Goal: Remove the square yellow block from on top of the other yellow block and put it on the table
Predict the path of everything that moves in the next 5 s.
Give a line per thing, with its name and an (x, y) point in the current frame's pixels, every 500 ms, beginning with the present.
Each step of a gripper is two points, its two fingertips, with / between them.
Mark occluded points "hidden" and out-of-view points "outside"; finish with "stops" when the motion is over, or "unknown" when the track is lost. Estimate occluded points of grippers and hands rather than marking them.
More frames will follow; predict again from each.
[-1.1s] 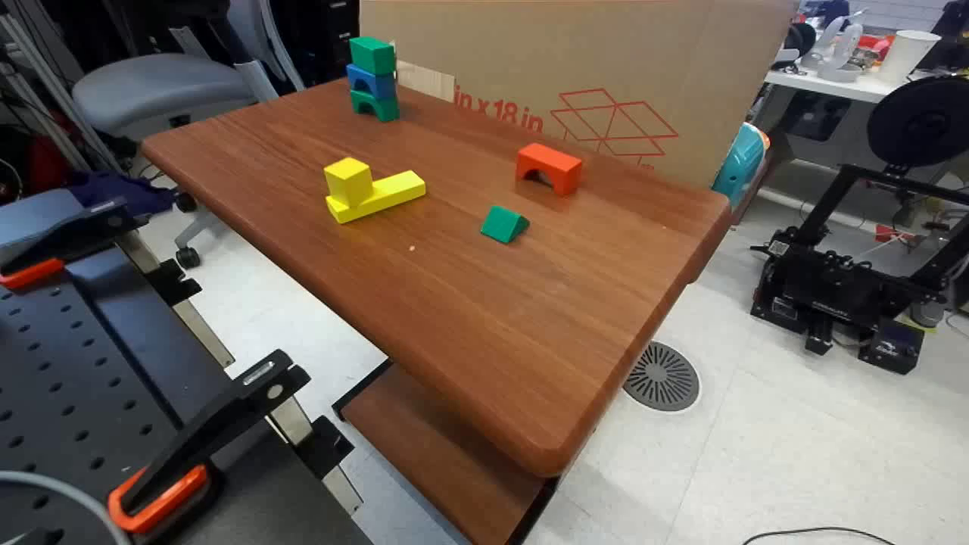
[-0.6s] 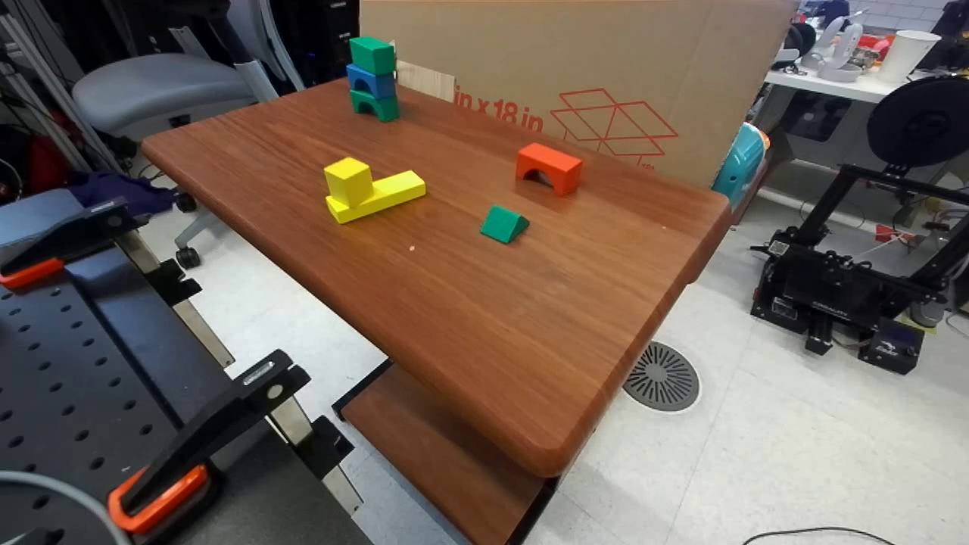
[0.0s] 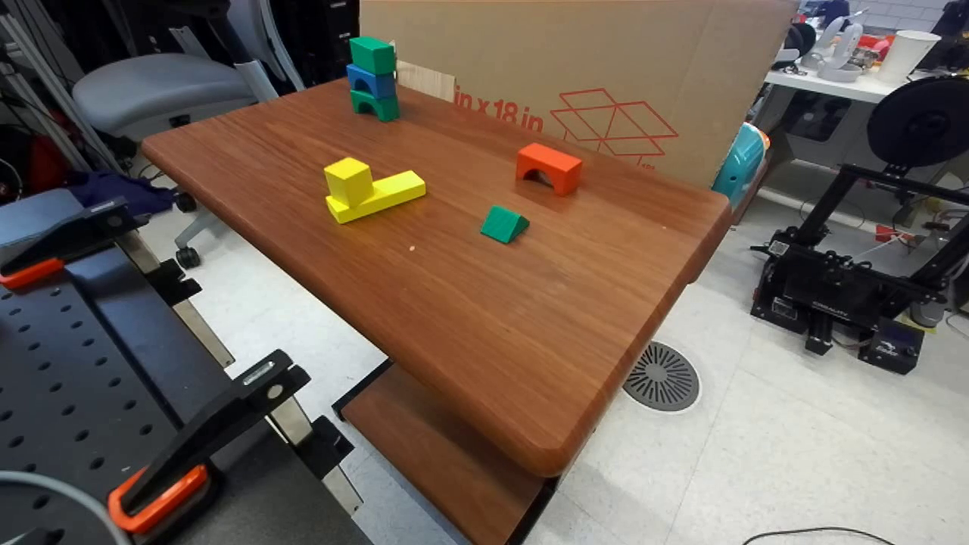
yellow cube block: (348, 182) (348, 182) (348, 182) (348, 182) (348, 182) (348, 182) (343, 174) (328, 155) (314, 137) (308, 138) (304, 146)
black robot gripper: outside outside outside (222, 35)/(291, 66) (285, 97)/(352, 129) (314, 134)/(375, 167) (320, 147)/(371, 176) (315, 137)/(353, 159) (309, 127)/(335, 142) (302, 127)/(330, 143) (295, 131)/(330, 150)

